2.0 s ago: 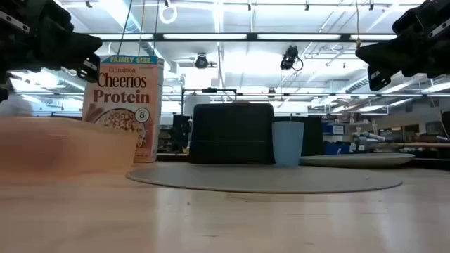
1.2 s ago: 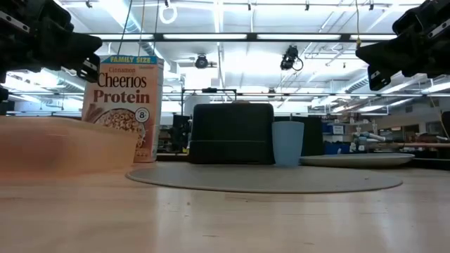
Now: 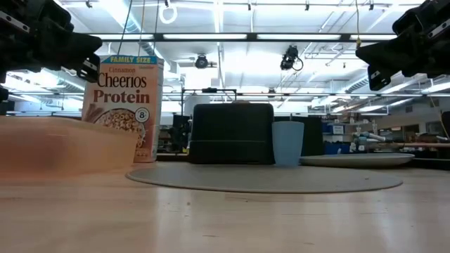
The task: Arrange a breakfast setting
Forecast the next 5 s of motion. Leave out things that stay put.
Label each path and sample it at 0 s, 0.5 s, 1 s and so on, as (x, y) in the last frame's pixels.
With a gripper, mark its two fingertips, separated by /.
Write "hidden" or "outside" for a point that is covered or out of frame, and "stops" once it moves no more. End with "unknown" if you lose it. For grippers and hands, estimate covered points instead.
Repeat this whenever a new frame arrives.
light blue cup: (288, 143) (288, 143) (288, 143) (288, 143) (288, 143) (288, 143) (288, 143) (288, 143) (287, 143) (281, 143) (276, 142)
robot's right gripper: (357, 53)/(355, 54) (357, 53)/(355, 54) (357, 53)/(355, 54) (357, 56)/(355, 57) (359, 15)/(358, 17) (320, 59)/(321, 62) (290, 100)/(302, 100) (301, 118)/(311, 119) (291, 127)/(302, 128) (272, 132)/(284, 134) (271, 129)/(281, 130)

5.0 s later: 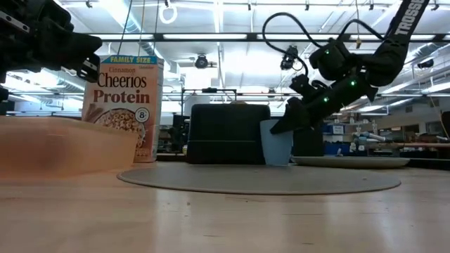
light blue cup: (276, 142) (275, 109) (287, 133) (283, 139) (282, 143) stops
robot's right gripper: (271, 129)/(281, 130) (273, 94)/(279, 100) (280, 120)/(292, 120) (273, 133)/(289, 133) (273, 127)/(291, 127) (273, 121)/(290, 122) (284, 104)/(298, 108) (342, 139)/(345, 137) (346, 165)/(347, 160) (350, 166)/(350, 164) (345, 152)/(345, 152)

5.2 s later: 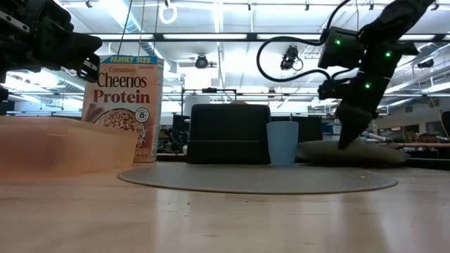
gray plate: (351, 153) (349, 140) (317, 114) (264, 78) (211, 42) (167, 70) (129, 140) (98, 195) stops
robot's left gripper: (101, 43)/(100, 42) (101, 43)/(100, 42) (101, 43)/(100, 42) (101, 43)/(100, 42) (101, 43)/(100, 42) (101, 43)/(100, 42) (101, 43)/(100, 42) (101, 43)/(100, 42) (101, 37)/(100, 36) (108, 32)/(107, 32) outside
robot's right gripper: (342, 148)/(342, 147) (332, 125)/(332, 125) (314, 90)/(315, 89) (281, 32)/(281, 32) outside (320, 17)/(314, 16) (279, 133)/(268, 127) (282, 142)/(250, 123) outside (303, 10)/(283, 16) (318, 11)/(300, 15)

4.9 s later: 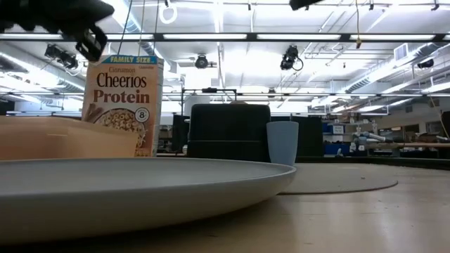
pink bowl: hidden hidden hidden hidden hidden hidden hidden hidden (174, 19) (238, 105) (242, 121)
robot's left gripper: (114, 8)/(114, 8) outside outside outside outside outside outside outside outside (226, 107)/(225, 107) (216, 118)/(215, 118)
robot's right gripper: (312, 3)/(294, 9) (324, 32)/(306, 33) (302, 41)/(287, 43) (291, 48)/(278, 51) (302, 75)/(288, 76) (302, 76)/(288, 77) (303, 76)/(289, 77) (303, 78)/(289, 78) (337, 80)/(324, 80) (343, 60)/(330, 63) (344, 78)/(331, 79)

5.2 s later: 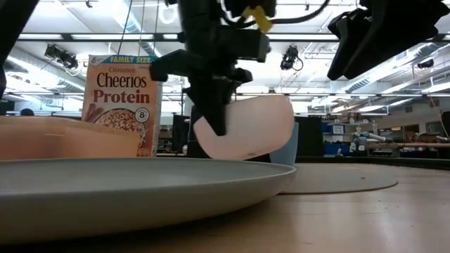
pink bowl: (244, 128) (245, 135) (242, 144) (244, 148) stops
robot's left gripper: (223, 134)/(222, 134) (214, 142)/(213, 142) (216, 141)/(210, 143) (196, 96)/(191, 94) (109, 43)/(102, 37) (45, 91)/(25, 92) (59, 123)/(30, 127) (54, 119)/(20, 121) (71, 83)/(40, 77) (107, 107)/(88, 104) (88, 149)/(63, 150)
robot's right gripper: (345, 77)/(331, 78) (347, 79)/(332, 79) (355, 78)/(336, 80) (364, 57)/(343, 63) (362, 49)/(342, 58) (337, 30)/(321, 43) (326, 37)/(314, 48) (327, 36)/(315, 47) (276, 17)/(268, 26) (258, 28)/(255, 36) (270, 46)/(265, 53)

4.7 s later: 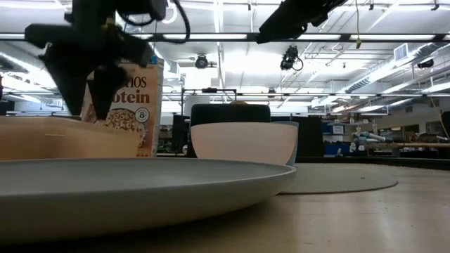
red apple: hidden hidden hidden hidden (21, 111) (143, 75) (185, 122) (191, 137) (191, 140) (191, 144) (189, 145)
robot's left gripper: (101, 122)/(77, 118) (85, 154)/(62, 156) (76, 162)/(64, 164) (60, 162)/(55, 162) (62, 120)/(62, 120) (173, 60)/(173, 60) (207, 104)/(207, 104) (212, 120)/(212, 120) (212, 127)/(212, 127) (210, 128)/(211, 128) (207, 112)/(210, 112)
robot's right gripper: (262, 32)/(258, 40) (270, 50)/(266, 57) (267, 57)/(263, 63) (267, 58)/(263, 64) (268, 57)/(263, 63) (270, 59)/(265, 66) (279, 57)/(272, 65) (279, 57)/(272, 66) (280, 58)/(274, 68) (285, 62)/(278, 72) (281, 62)/(276, 72)

